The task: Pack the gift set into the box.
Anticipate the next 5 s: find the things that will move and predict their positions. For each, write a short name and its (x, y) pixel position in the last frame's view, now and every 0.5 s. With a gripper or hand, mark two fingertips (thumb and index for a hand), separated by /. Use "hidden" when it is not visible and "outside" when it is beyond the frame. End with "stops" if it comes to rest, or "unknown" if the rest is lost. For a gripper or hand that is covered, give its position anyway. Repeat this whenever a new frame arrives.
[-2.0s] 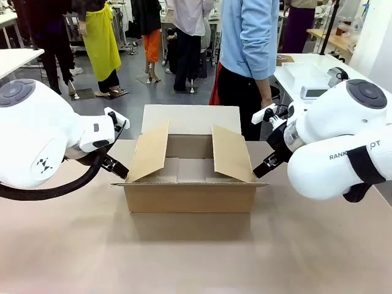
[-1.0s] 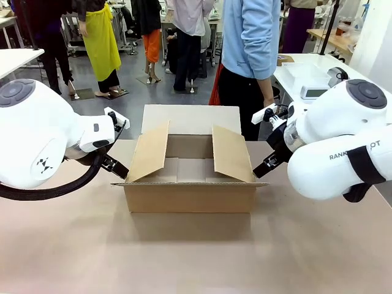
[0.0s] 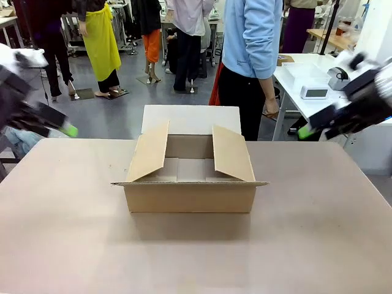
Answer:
hand on the left: (278, 111)/(274, 118) (279, 111)/(275, 118) (293, 95)/(293, 101) (307, 79)/(310, 85) (310, 59)/(317, 62) outside (306, 60)/(306, 67) outside outside outside (318, 72)/(322, 77)
robot's left gripper: (75, 136)/(51, 134) outside outside (31, 113)/(32, 131) (131, 126)/(110, 128) (166, 140)/(139, 138) (179, 144)/(148, 139) (181, 145)/(152, 141) (169, 139)/(140, 135) (144, 124)/(112, 120) (116, 129)/(86, 132)
robot's right gripper: (326, 138)/(301, 136) outside outside (328, 114)/(313, 97) (264, 120)/(251, 121) (235, 118)/(232, 131) (237, 119)/(238, 137) (231, 120)/(234, 139) stops

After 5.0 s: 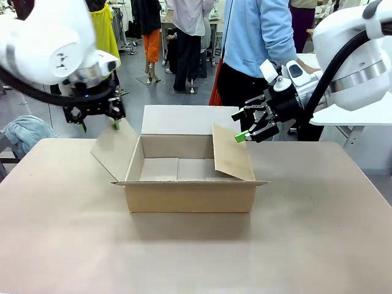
hand on the left: (318, 72)/(322, 77) outside outside outside outside outside outside outside outside outside (308, 69)/(313, 76)
robot's left gripper: (116, 129)/(86, 132) (117, 143)/(96, 155) (116, 139)/(93, 149) stops
robot's right gripper: (233, 120)/(235, 138) (233, 120)/(235, 138) (233, 122)/(233, 139) (243, 134)/(229, 145) (246, 124)/(227, 134) (237, 111)/(211, 124) (232, 141)/(204, 149) (249, 141)/(221, 150) (281, 125)/(249, 132) (306, 140)/(274, 138) (306, 145)/(275, 142)

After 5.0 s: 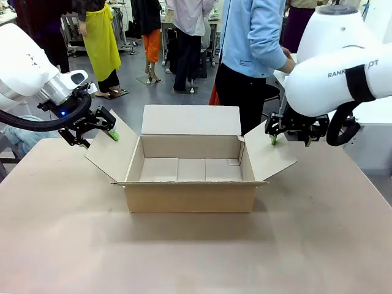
white plastic basket: (305, 75) (305, 75) (300, 75) (289, 84) (279, 90) (269, 91) (245, 90) (201, 110) (190, 157) (188, 165) (188, 167)
grey CAMPUS pouch: hidden hidden (299, 71) (289, 80) (280, 87) (271, 89) (248, 89) (205, 107) (192, 159) (190, 171) (190, 173)
white digital clock: hidden hidden hidden hidden hidden hidden hidden (206, 98) (201, 138) (200, 152) (200, 155)
hand on the left: (308, 69)/(313, 76) (303, 67)/(307, 75) (288, 69)/(290, 78) (270, 75)/(274, 85) (254, 81)/(259, 90) (246, 80)/(247, 91) (214, 73)/(209, 87) (160, 87)/(152, 94) (149, 129)/(141, 139) (168, 93)/(166, 105) outside
hand on the right: (293, 59)/(300, 62) (294, 58)/(303, 62) (294, 56)/(305, 61) (292, 66)/(302, 71) (291, 74)/(299, 80) (289, 74)/(296, 82) (280, 71)/(285, 85) (247, 84)/(253, 103) (236, 122)/(241, 140) (239, 91)/(234, 111) (243, 123)/(243, 133)
robot's left gripper: (116, 139)/(92, 150) (116, 139)/(92, 150) (116, 139)/(92, 150) (116, 139)/(92, 150) (116, 139)/(92, 150) (116, 139)/(92, 150) (116, 139)/(92, 150) (116, 139)/(92, 150) (116, 139)/(92, 150) (116, 139)/(92, 150) (109, 128)/(88, 142)
robot's right gripper: (306, 145)/(275, 142) (307, 143)/(275, 140) (307, 143)/(275, 140) (307, 143)/(275, 140) (307, 143)/(275, 140) (307, 143)/(275, 140) (307, 143)/(275, 140) (307, 143)/(275, 140) (307, 143)/(275, 140) (307, 143)/(275, 140) (306, 135)/(275, 128)

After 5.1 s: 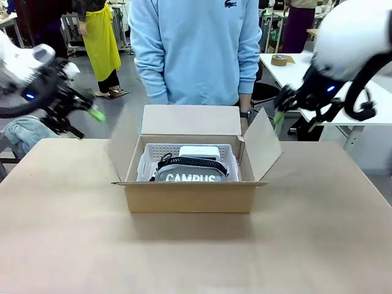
brown cardboard box: (190, 171) (190, 171) (190, 171) (190, 171) (190, 171) (190, 171) (190, 173) (190, 174) (192, 176) (197, 181) (195, 183)
hand on the left: outside outside (165, 107)/(163, 118) (150, 107)/(145, 121) (147, 119)/(142, 134) (162, 147)/(160, 161) (131, 151)/(145, 169) (156, 150)/(158, 176) (177, 164)/(170, 196) (169, 157)/(152, 184) (174, 146)/(150, 163)
hand on the right: (243, 132)/(246, 140) (243, 133)/(245, 140) (244, 135)/(246, 142) (246, 116)/(249, 129) (243, 114)/(247, 128) (237, 137)/(240, 143) (233, 141)/(250, 154) (224, 142)/(229, 139) (217, 146)/(226, 143) (220, 157)/(236, 159) (222, 169)/(242, 183)
robot's left gripper: (97, 117)/(80, 135) outside/(19, 127) outside/(16, 126) stops
robot's right gripper: (309, 127)/(280, 117) (355, 120)/(354, 87) (358, 127)/(358, 93) (360, 125)/(360, 90) stops

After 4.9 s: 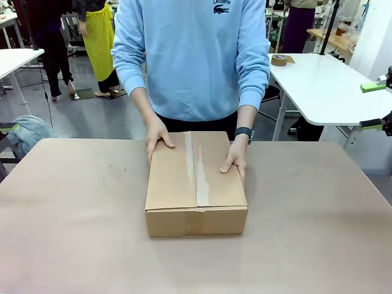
hand on the left: (173, 146)/(150, 164) (175, 146)/(151, 160) (175, 146)/(150, 160) (175, 146)/(150, 160) (175, 146)/(150, 160) (175, 146)/(151, 160) (175, 147)/(151, 160) (175, 142)/(153, 154) (177, 133)/(156, 143) (183, 131)/(168, 140) (205, 132)/(198, 140)
hand on the right: (222, 171)/(243, 184) (221, 161)/(239, 176) (220, 156)/(238, 170) (219, 151)/(237, 164) (219, 146)/(236, 157) (219, 146)/(235, 156) (220, 147)/(235, 157) (221, 143)/(235, 151) (222, 135)/(234, 143) (231, 127)/(239, 134) (251, 104)/(256, 108)
robot's left gripper: outside/(15, 126) outside/(15, 126) (63, 125)/(88, 141) (106, 174)/(123, 166) (128, 167)/(143, 156) (165, 174)/(174, 152) (167, 184)/(175, 164) (169, 179)/(174, 160) stops
robot's right gripper: (361, 125)/(360, 90) (361, 125)/(360, 90) (276, 139)/(271, 124) (251, 147)/(248, 147) (219, 145)/(224, 159) (206, 137)/(211, 158) (211, 151)/(214, 170) (215, 158)/(218, 176) stops

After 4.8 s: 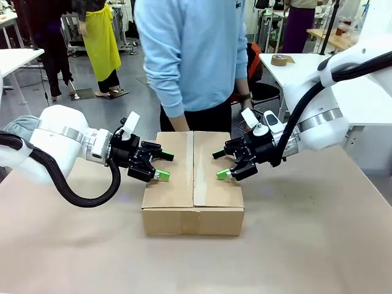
brown tape roll: (279, 60) (279, 60) (284, 59) (258, 77) (222, 90) (205, 91) (205, 95) (199, 108) (197, 112) stops
hand on the left: (191, 137)/(183, 146) (227, 125)/(220, 131) (258, 102)/(253, 108) (251, 91)/(248, 100) (214, 93)/(212, 104) (193, 88)/(191, 97) (199, 96)/(197, 102) (198, 201)/(192, 209) (200, 230)/(190, 236) (213, 227)/(196, 232) (220, 200)/(201, 220)
hand on the right: (243, 123)/(248, 129) (262, 76)/(268, 76) (279, 55)/(287, 54) (257, 68)/(268, 75) (220, 77)/(230, 92) (203, 74)/(211, 92) (204, 77)/(213, 92) (197, 98)/(207, 111) (195, 104)/(194, 111) (194, 106)/(187, 109) (195, 106)/(187, 109)

